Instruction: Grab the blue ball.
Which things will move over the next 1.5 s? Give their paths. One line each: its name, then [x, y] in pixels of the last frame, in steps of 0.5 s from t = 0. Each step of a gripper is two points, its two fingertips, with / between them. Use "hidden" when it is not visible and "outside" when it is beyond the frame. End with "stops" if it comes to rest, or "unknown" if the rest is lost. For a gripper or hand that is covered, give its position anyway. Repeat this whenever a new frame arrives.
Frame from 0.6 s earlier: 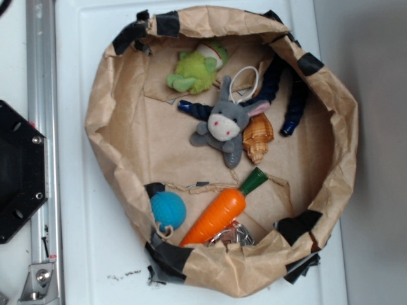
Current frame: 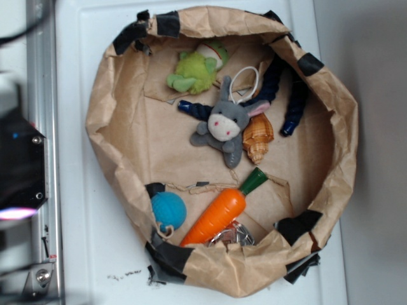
robot's right gripper: [28, 99]/[35, 195] [173, 124]/[213, 179] [167, 178]/[205, 222] [154, 216]/[177, 254]

